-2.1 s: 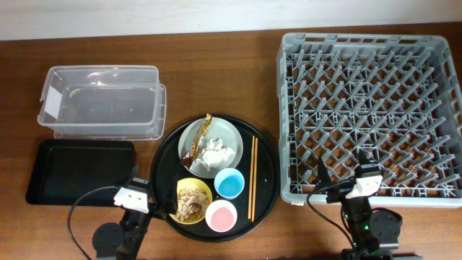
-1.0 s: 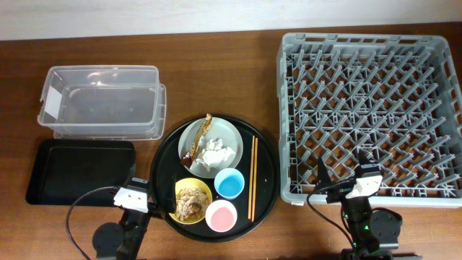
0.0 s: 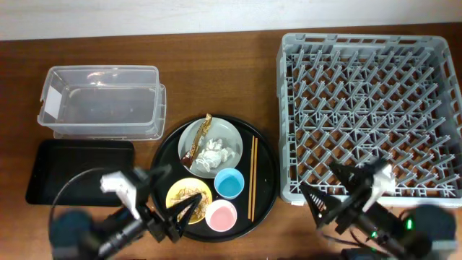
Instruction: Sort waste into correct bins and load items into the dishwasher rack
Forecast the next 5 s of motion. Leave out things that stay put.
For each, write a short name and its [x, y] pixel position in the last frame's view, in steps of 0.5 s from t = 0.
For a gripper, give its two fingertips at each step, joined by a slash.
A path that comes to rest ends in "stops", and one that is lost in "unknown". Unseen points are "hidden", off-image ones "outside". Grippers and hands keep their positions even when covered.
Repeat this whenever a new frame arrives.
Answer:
pink cup: [221, 216] [221, 216] [234, 195] [245, 174] [248, 171] [280, 173] [326, 176] stops
blue cup: [229, 183] [229, 183] hidden [229, 183] [229, 183] [229, 183] [229, 183] [236, 176] [244, 165] [247, 162] [287, 157]
robot's left gripper: [171, 167]/[200, 195] [190, 210]/[214, 214] [216, 214]/[216, 214] [235, 162]/[235, 162] [240, 168]/[240, 168] [182, 167]/[211, 164] [181, 168]/[210, 167] [223, 188]/[223, 188] [236, 152]/[236, 152] [244, 160]/[244, 160] [242, 153]/[246, 159]
robot's right gripper: [302, 184]/[329, 164] [297, 166]/[324, 165] [297, 169]/[323, 168] [261, 198]/[266, 163] [254, 190]/[255, 165] [322, 159]/[339, 163] [317, 162]/[351, 171] [312, 158]/[344, 160] [254, 176]/[270, 149] [249, 184]/[252, 155] [260, 175]/[263, 159]

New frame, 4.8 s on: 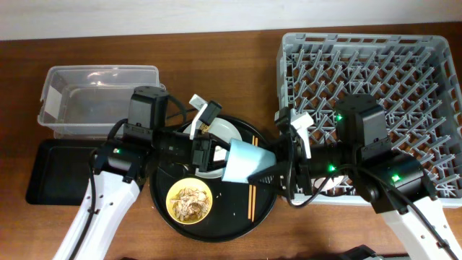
blue cup: [249, 162] [343, 149] [370, 157] [366, 155] stops
yellow bowl: [189, 201] [189, 201] [189, 201] [189, 201] [188, 202] [113, 184] [115, 157] [118, 161] [135, 176] [174, 209] [184, 212]
food scraps: [190, 204] [190, 204] [190, 204] hidden hidden [111, 190] [113, 181] [108, 182] [105, 181] [103, 177] [103, 176]
robot's left gripper: [245, 158]/[245, 158] [230, 154]/[241, 157] [214, 160]/[231, 160] [201, 181]/[220, 182] [210, 206]/[210, 206] [138, 169]/[138, 169] [118, 146]/[118, 146] [111, 147]/[111, 147] [147, 167]/[147, 167] [197, 217]/[197, 217] [197, 197]/[223, 197]
robot's right gripper: [250, 181]/[253, 160] [334, 165]/[352, 168] [362, 156]/[380, 166] [339, 140]/[374, 152] [329, 145]/[363, 156] stops

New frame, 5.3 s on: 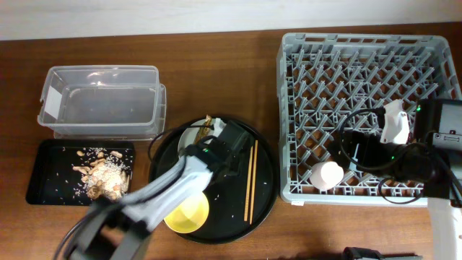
gold and brown wrapper: [197, 142] [197, 142] [197, 142] [171, 116] [137, 88] [139, 96] [139, 101] stops
robot's left gripper: [209, 154]/[236, 159] [190, 108]/[190, 108] [173, 119]/[197, 119] [192, 157]/[192, 157] [128, 101]/[145, 97] [140, 135]/[186, 141] [123, 128]/[170, 137] [141, 159]/[179, 170] [145, 163]/[182, 173] stops

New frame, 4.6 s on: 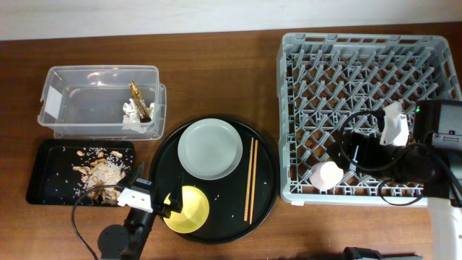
yellow bowl: [186, 209] [186, 209] [186, 209] [200, 213] [217, 217] [217, 217] [217, 217] [224, 215] [328, 83] [331, 86] [334, 88]
grey plate: [210, 149] [210, 149] [210, 149] [219, 141] [273, 112] [355, 85] [344, 113] [344, 113] hidden hidden [344, 113]
robot's right gripper: [328, 150]/[362, 161] [307, 141]/[337, 142] [221, 171]/[250, 167] [237, 171]/[238, 171] [336, 107]/[336, 107] [368, 94]/[368, 94] [235, 166]/[258, 157] [242, 213]/[242, 213] [359, 99]/[359, 99] [389, 86]/[389, 86] [349, 98]/[349, 98]

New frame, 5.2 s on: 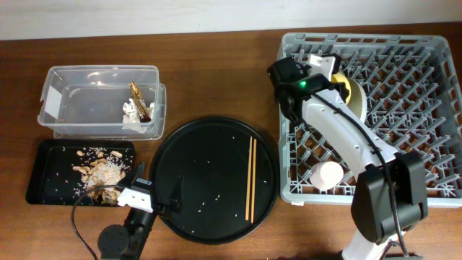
yellow bowl: [335, 90] [329, 95] [312, 112] hidden [304, 131] stops
wooden chopstick: [253, 182] [253, 182] [253, 182] [253, 182] [253, 182] [247, 179] [291, 105] [317, 81] [311, 98] stops
wooden chopstick: [249, 179] [249, 179] [249, 179] [249, 179] [249, 179] [244, 178] [243, 178] [243, 178] [243, 178] [263, 153] [311, 91]
robot's right gripper: [346, 91]/[346, 91] [341, 99]/[341, 99] [309, 120]/[323, 115] [260, 146]/[278, 142] [240, 187]/[251, 185] [241, 189]/[242, 189] [300, 99]/[300, 99] [315, 82]/[319, 82] [254, 137]/[272, 131] [240, 173]/[248, 172] [282, 94]/[283, 94]

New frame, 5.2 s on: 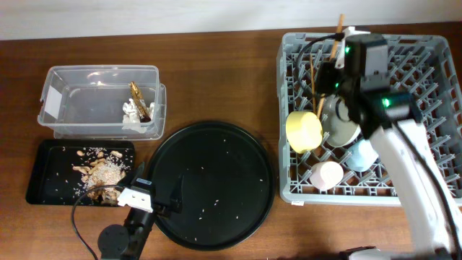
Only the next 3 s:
wooden chopstick: [330, 66] [312, 98] stops
robot's right gripper: [329, 67]/[329, 67] [302, 93]/[317, 90] [263, 164]/[301, 143] [320, 156]/[362, 144] [303, 170]/[337, 159] [303, 165]/[337, 154] [303, 165]/[337, 154]

